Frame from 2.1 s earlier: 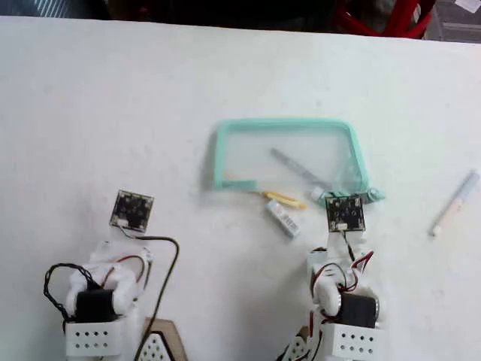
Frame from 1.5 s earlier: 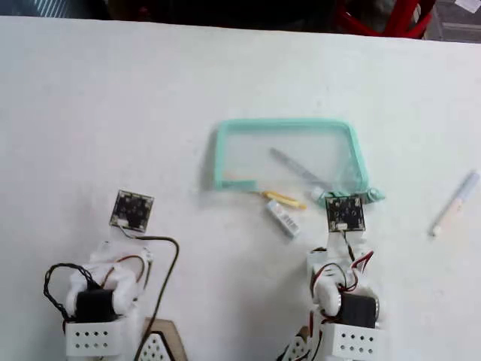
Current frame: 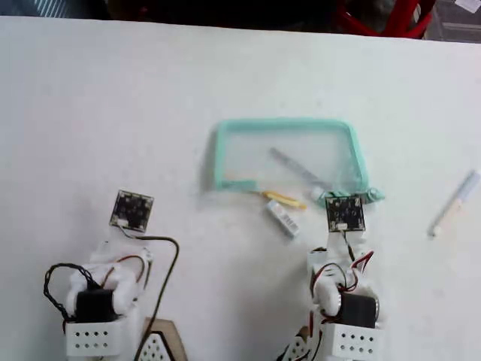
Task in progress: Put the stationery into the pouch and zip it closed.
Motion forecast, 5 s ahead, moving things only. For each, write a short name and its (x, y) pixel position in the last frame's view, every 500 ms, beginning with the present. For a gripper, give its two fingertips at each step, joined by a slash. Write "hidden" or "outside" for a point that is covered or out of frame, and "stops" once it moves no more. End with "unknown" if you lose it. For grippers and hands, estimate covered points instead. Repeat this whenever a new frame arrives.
left gripper: (139, 245)/(145, 247) (136, 238)/(142, 239) (123, 202)/(130, 203) (150, 187)/(156, 189) (150, 201)/(162, 204) (151, 206)/(163, 209) (150, 201)/(160, 205) (151, 203)/(160, 207) (153, 201)/(158, 204) (150, 208)/(154, 211) (150, 208)/(154, 211)
right gripper: (334, 244)/(340, 244) (334, 244)/(340, 244) (325, 243)/(331, 242) (325, 243)/(331, 242) (325, 234)/(332, 234) (327, 230)/(334, 229) (333, 232)/(340, 231) (345, 234)/(353, 233) (356, 234)/(366, 233) (345, 229)/(366, 222) (345, 217)/(373, 208)

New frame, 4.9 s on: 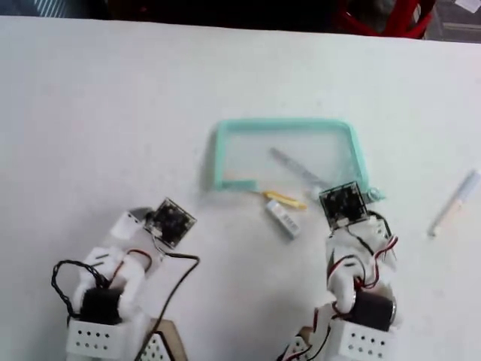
clear pouch with teal zipper: (289, 159) (289, 159) (290, 159) (291, 158) (298, 155) (298, 154) (298, 153) (298, 152) (307, 149) (326, 153) (331, 157)
right gripper: (345, 226)/(372, 217) (346, 180)/(375, 173) (336, 161)/(365, 154) (336, 156)/(360, 150) (346, 153)/(365, 147) (348, 155)/(366, 150) (353, 160)/(367, 156) (357, 165)/(368, 162) (370, 170)/(378, 168) (390, 178)/(398, 176) (399, 182)/(412, 177)

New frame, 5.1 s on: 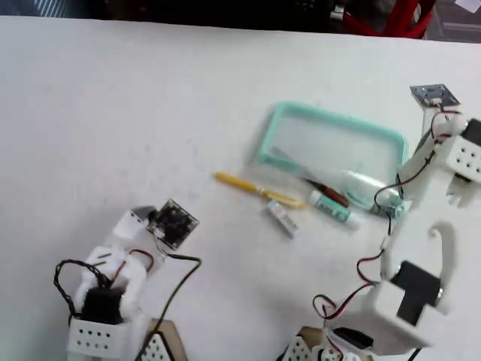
clear pouch with teal zipper: (331, 157) (331, 157) (330, 154) (326, 143) (319, 127) (289, 135) (260, 143) (232, 155) (215, 163) (200, 158) (189, 157)
left gripper: (153, 208)/(157, 211) (153, 208)/(157, 211) (153, 208)/(157, 211) (153, 206)/(157, 209) (154, 197)/(159, 200) (150, 191)/(178, 206) (146, 185)/(196, 211) (161, 178)/(219, 209) (187, 174)/(220, 193) (181, 171)/(188, 174) (175, 166)/(181, 168)
right gripper: (401, 182)/(415, 177) (385, 212)/(403, 207) (379, 206)/(390, 205) (379, 188)/(386, 186) (380, 141)/(386, 138) (334, 123)/(343, 120) (288, 106)/(300, 101) (246, 102)/(258, 97) (227, 110)/(236, 104) (227, 109)/(235, 102) (216, 111)/(230, 105)

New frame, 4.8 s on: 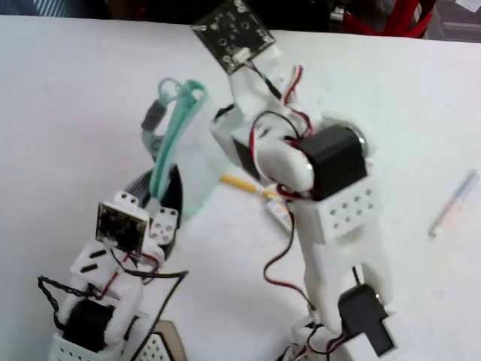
clear pouch with teal zipper: (184, 156) (195, 159) (195, 158) (194, 157) (194, 157) (195, 156) (192, 156) (195, 154) (210, 146) (201, 144) (195, 143)
left gripper: (170, 162)/(177, 165) (182, 171)/(189, 174) (182, 170)/(189, 173) (182, 169)/(189, 172) (183, 170)/(190, 173) (183, 170)/(190, 173) (182, 168)/(189, 171) (183, 170)/(190, 173) (179, 175)/(210, 186) (182, 169)/(198, 175) (184, 165)/(191, 167)
right gripper: (219, 115)/(229, 108) (212, 105)/(231, 100) (206, 110)/(222, 104) (201, 113)/(215, 107) (202, 112)/(217, 106) (201, 112)/(215, 105) (193, 111)/(204, 105) (198, 112)/(205, 107) (223, 93)/(230, 90) (213, 92)/(220, 89) (205, 95)/(214, 90)

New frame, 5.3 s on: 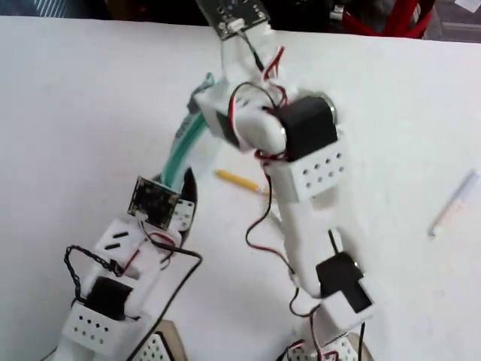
clear pouch with teal zipper: (195, 143) (198, 155) (197, 157) (194, 155) (197, 155) (196, 155) (195, 155) (194, 157) (199, 154) stops
left gripper: (184, 165)/(191, 167) (188, 157)/(204, 166) (195, 158)/(203, 164) stops
right gripper: (203, 99)/(215, 94) (210, 111)/(220, 106) (201, 111)/(211, 105) (197, 107)/(205, 102) (211, 105)/(220, 101) (204, 111)/(218, 106) (205, 111)/(217, 106) (194, 117)/(207, 110) (230, 105)/(246, 99) (237, 126)/(263, 115) (244, 147)/(280, 131)

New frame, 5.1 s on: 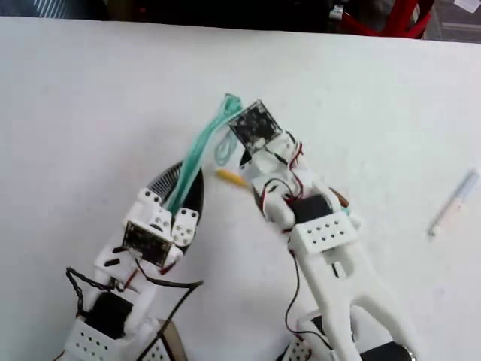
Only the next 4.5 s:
clear pouch with teal zipper: (201, 153) (201, 153) (198, 153) (193, 151) (195, 151) (208, 159) (224, 174) (235, 186) stops
left gripper: (193, 158)/(201, 164) (193, 158)/(201, 164) (192, 157)/(201, 163) (189, 156)/(197, 161) (189, 157)/(197, 162) (197, 165)/(205, 171) (208, 181)/(215, 187) (218, 194)/(224, 200) stops
right gripper: (245, 151)/(283, 134) (233, 129)/(280, 112) (225, 137)/(268, 117) (222, 123)/(248, 112) (238, 99)/(251, 95) (262, 104)/(291, 99) (260, 155)/(316, 141) (262, 167)/(313, 151) (265, 165)/(297, 151) (267, 163)/(283, 152)

